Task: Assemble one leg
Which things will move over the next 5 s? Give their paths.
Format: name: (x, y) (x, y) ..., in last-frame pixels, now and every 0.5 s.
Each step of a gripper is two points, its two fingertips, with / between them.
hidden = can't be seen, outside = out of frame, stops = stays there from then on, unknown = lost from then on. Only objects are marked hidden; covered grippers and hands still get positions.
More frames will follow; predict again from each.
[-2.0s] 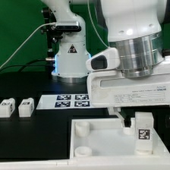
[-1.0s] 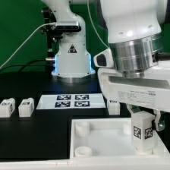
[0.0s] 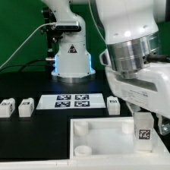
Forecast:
gripper: (141, 121)/(161, 131) (129, 126)/(163, 128) (130, 129)/(165, 124) (137, 127)/(153, 127) (137, 127)/(150, 129) (144, 126)/(148, 132) (144, 124)/(151, 134) (133, 125)/(160, 131) (128, 128)/(163, 127) (131, 128)/(159, 127) (138, 127)/(151, 129)

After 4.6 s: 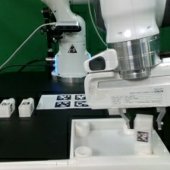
gripper: (136, 128)/(154, 128) (139, 126)/(152, 130) (149, 126)/(153, 132) (151, 126)/(152, 134) (140, 123)/(157, 134) (132, 127)/(162, 131) (128, 130)/(162, 129) (137, 129)/(152, 131) (142, 129)/(152, 134) (146, 129)/(146, 135) (146, 129)/(145, 136)

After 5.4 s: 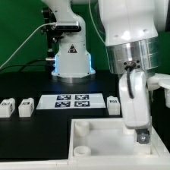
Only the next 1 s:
gripper: (146, 125)/(146, 139) (145, 119)/(152, 131) (146, 119)/(153, 132)

